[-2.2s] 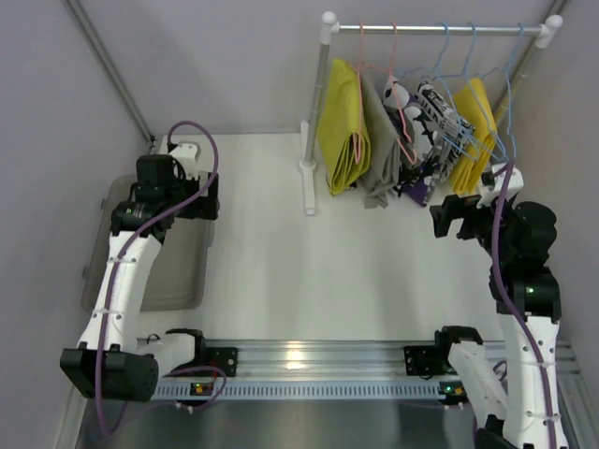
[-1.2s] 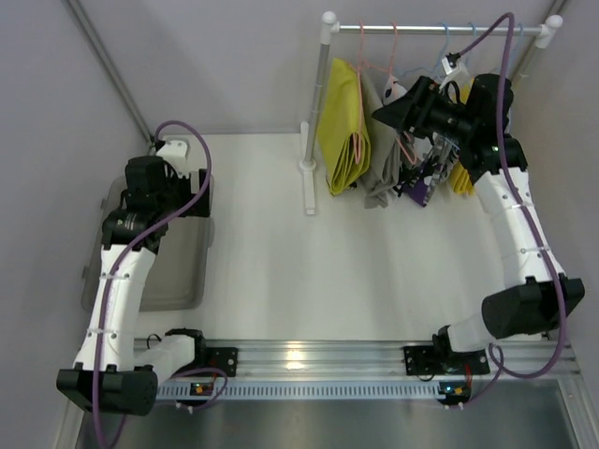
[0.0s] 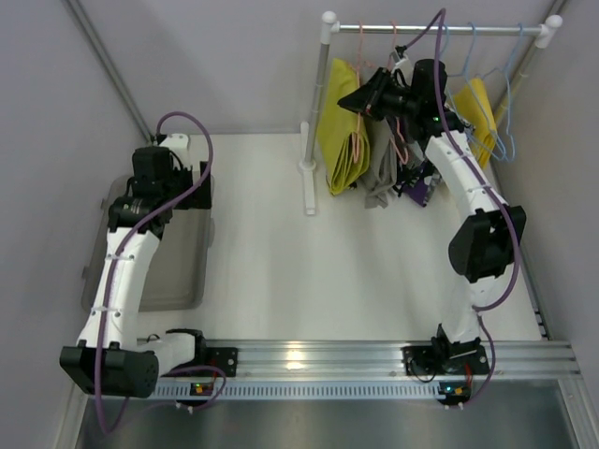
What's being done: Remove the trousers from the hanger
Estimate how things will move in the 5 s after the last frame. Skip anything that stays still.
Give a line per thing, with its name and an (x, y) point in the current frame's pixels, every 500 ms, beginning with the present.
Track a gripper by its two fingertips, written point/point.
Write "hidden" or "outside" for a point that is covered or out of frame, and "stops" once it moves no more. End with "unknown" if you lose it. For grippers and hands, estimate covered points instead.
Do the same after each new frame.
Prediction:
yellow-green trousers: (343, 126) (341, 121) (344, 116) (352, 112) (363, 116) (367, 124) stops
pink wire hanger: (355, 99) (353, 92) (356, 85) (368, 84) (381, 90) (384, 97) stops
robot's left gripper: (172, 192)/(209, 194) (177, 186)/(213, 185) (190, 172)/(224, 172) (203, 153)/(235, 158) (287, 163)/(316, 188) (340, 159)/(369, 185) (354, 140)/(377, 155) (358, 137)/(379, 150) (349, 137)/(374, 152) (346, 137)/(372, 153) (346, 131)/(373, 146)
robot's right gripper: (338, 103)/(339, 105) (336, 95)/(336, 95) (342, 87)/(342, 87) (353, 77)/(353, 78) (365, 87)/(365, 87) (366, 96)/(366, 96) (362, 97)/(362, 97) stops

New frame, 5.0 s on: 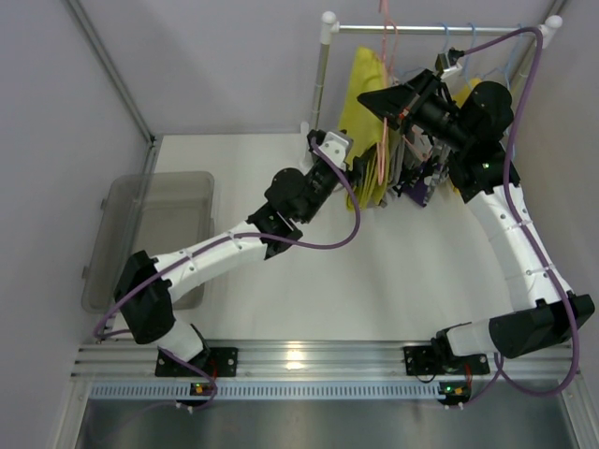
yellow-green trousers: (364, 127) (362, 127) (349, 136) (340, 140) (317, 117) (242, 92) (70, 191) (75, 246) (86, 258) (148, 251) (174, 248)
pink wire hanger: (380, 99) (379, 99) (373, 113) (370, 134) (365, 153) (349, 164) (342, 163) (337, 167) (333, 171) (330, 169) (349, 158)
robot's left gripper: (346, 131)/(373, 146) (358, 130)/(375, 139) (353, 131)/(354, 132) (336, 106)/(337, 107) (309, 59)/(310, 60) (177, 27)/(179, 27) (12, 131)/(14, 131) (29, 225)/(30, 224) (61, 222)/(62, 221) (166, 205)/(167, 205) (176, 191)/(205, 194)
robot's right gripper: (359, 95)/(359, 96) (358, 96)/(358, 97) (358, 114)/(358, 114) (361, 142)/(362, 142) (359, 162)/(360, 162) (349, 171)/(349, 171) (346, 173)/(346, 173) (341, 176)/(341, 176) (338, 180)/(338, 180) (333, 179)/(334, 179) (347, 176)/(347, 176)

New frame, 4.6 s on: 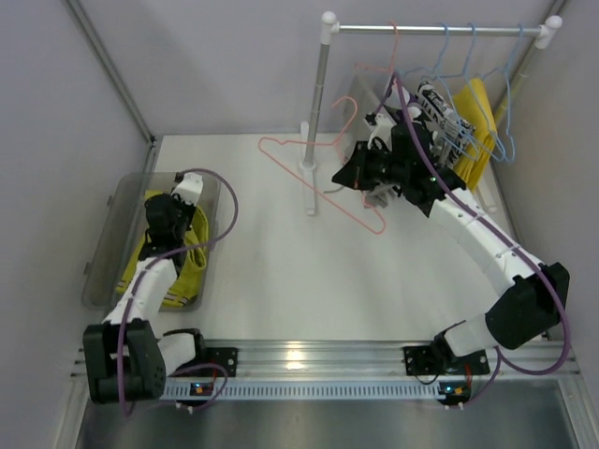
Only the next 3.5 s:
pink wire hanger: (329, 168) (355, 154) (376, 129) (370, 97) (361, 95) stops
robot's left gripper: (179, 204)/(180, 204) (175, 202)/(208, 204) (149, 154)/(190, 157) (158, 165)/(196, 166) (159, 168)/(196, 167) (166, 172)/(202, 172) (180, 175)/(213, 175) (172, 179)/(206, 181)
robot's right gripper: (333, 178)/(334, 178) (357, 168)/(357, 168) (383, 148)/(384, 148) (374, 93)/(375, 93) (360, 97)/(360, 97) (338, 108)/(364, 101) (385, 144)/(425, 133) (437, 197)/(478, 197)

